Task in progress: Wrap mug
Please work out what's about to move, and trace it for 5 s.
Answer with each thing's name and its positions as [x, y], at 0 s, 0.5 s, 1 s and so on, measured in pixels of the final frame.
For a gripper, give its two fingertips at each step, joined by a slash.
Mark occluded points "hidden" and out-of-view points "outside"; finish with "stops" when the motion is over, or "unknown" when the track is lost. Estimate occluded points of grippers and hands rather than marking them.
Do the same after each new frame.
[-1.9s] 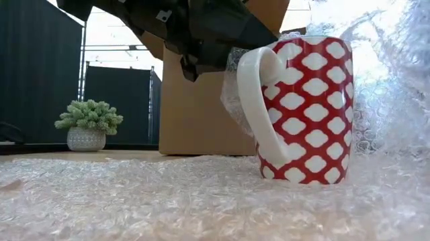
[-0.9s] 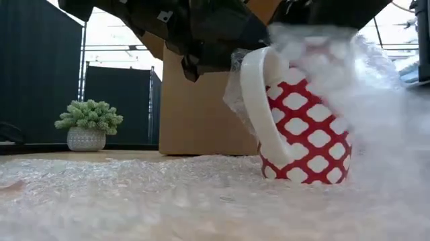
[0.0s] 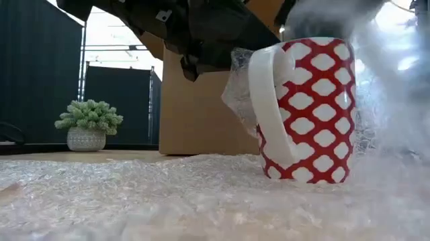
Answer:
bubble wrap sheet: [259, 164] [259, 164] [257, 165] [255, 166] [255, 166] [255, 166] [240, 159] [228, 153] [229, 154] [232, 157] [232, 157]
left gripper: [297, 58]/[294, 56] [297, 58]/[294, 56] [229, 48]/[220, 41] [161, 37]/[146, 25] [67, 35]/[3, 57] [79, 48]/[20, 87] [55, 72]/[25, 91] [32, 91]/[27, 94] [31, 90]/[23, 93] [23, 84]/[14, 87] [45, 84]/[38, 87]
right gripper: [308, 42]/[299, 37] outside outside [329, 67]/[321, 62] stops

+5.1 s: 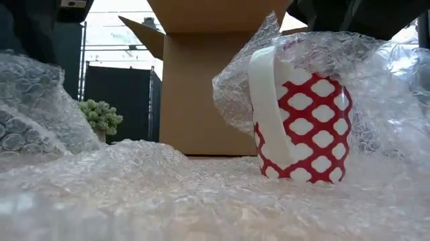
bubble wrap sheet: [232, 157] [232, 158] [232, 159] [235, 160] [241, 162] [247, 163] [267, 148] [296, 121] [319, 100] [320, 102] [321, 104]
left gripper: [52, 84]/[46, 87] [20, 86]/[12, 88] [16, 87]/[8, 89] outside outside outside outside outside [288, 25]/[283, 23] [299, 33]/[295, 31] [310, 42]/[307, 39]
right gripper: [329, 68]/[321, 62] [329, 68]/[321, 62] [323, 72]/[315, 66] [321, 74]/[312, 67] [321, 74]/[312, 67] [321, 74]/[312, 67] [321, 73]/[312, 66] [320, 71]/[312, 65] [321, 69]/[312, 63] [325, 64]/[315, 57] [328, 58]/[319, 51]

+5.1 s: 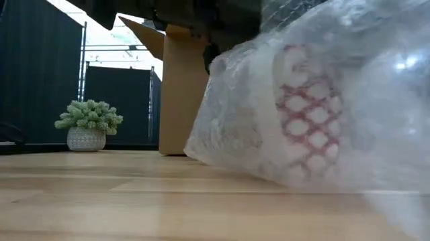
left gripper: [312, 44]/[309, 40] [309, 45]/[306, 42] [306, 47]/[302, 44] [306, 47]/[302, 44] [306, 47]/[302, 44] [306, 47]/[302, 43] [306, 46]/[303, 42] [306, 47]/[303, 43] [305, 48]/[301, 44] [267, 41]/[261, 38] [234, 30]/[226, 27]
right gripper: [329, 57]/[319, 50] [329, 62]/[317, 52] [329, 67]/[316, 54] [328, 64]/[314, 51] [326, 61]/[313, 47] [317, 47]/[303, 35] [281, 17]/[266, 14] [280, 20]/[267, 16] [321, 41]/[305, 29] [361, 73]/[341, 51] [359, 77]/[340, 53]

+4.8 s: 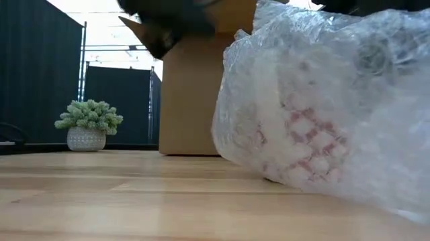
red and white patterned mug: [303, 111] [304, 112] [306, 112] [309, 112] stops
bubble wrap sheet: [327, 105] [325, 103] [325, 102] [327, 104] [327, 106] [323, 118] [325, 120] [329, 119] [331, 119] [337, 112] [336, 120]
left gripper: [214, 29]/[205, 27] [265, 30]/[257, 28] [300, 39]/[295, 37] [308, 54]/[304, 52] [308, 55]/[304, 52] [309, 55]/[305, 52] [304, 50]/[299, 47] [297, 45]/[291, 41] [297, 55]/[291, 52] [300, 59]/[294, 55] [301, 58]/[295, 54]
right gripper: [363, 75]/[343, 52] [354, 80]/[336, 55] [341, 68]/[325, 46] outside [336, 30]/[322, 20] [333, 69]/[320, 50] [331, 82]/[319, 57] [330, 85]/[318, 57] [329, 80]/[316, 54] [314, 27]/[301, 26] [332, 83]/[309, 44]

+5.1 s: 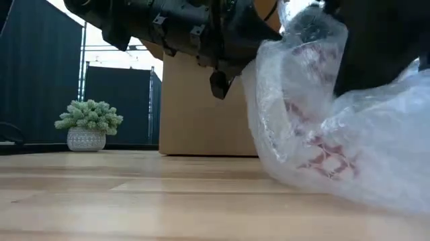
red and white patterned mug: [311, 110] [314, 110] [318, 110] [318, 110] [318, 110] [320, 110] [320, 110] [320, 111] [320, 111] hidden hidden
bubble wrap sheet: [336, 122] [341, 117] [346, 112] [346, 111] [346, 110] [347, 111] [347, 111] [339, 121] [337, 123] hidden hidden
left gripper: [302, 58]/[296, 54] [302, 57]/[296, 54] [302, 56]/[297, 54] [302, 56]/[297, 54] [303, 56]/[297, 54] [303, 56]/[298, 54] [303, 56]/[298, 54] [302, 57]/[297, 54] [294, 55]/[289, 52] [235, 41]/[228, 38] [175, 27]/[167, 23]
right gripper: [337, 100]/[312, 50] [347, 58]/[317, 44] [356, 15]/[321, 37] [354, 27]/[309, 39] [354, 33]/[306, 37] outside [351, 54]/[317, 33] [350, 115]/[322, 60] [344, 133]/[324, 67] outside outside

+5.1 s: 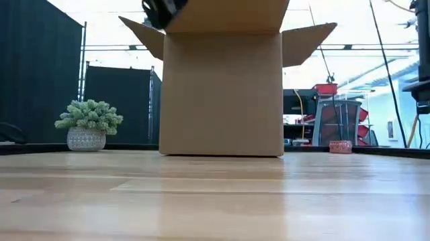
cardboard box: [222, 79] [222, 79] [222, 79] [222, 79] [212, 79] [208, 79] stops
right gripper: outside outside outside outside outside outside outside outside [312, 36]/[316, 32] [319, 42]/[324, 37] [330, 39]/[335, 34]

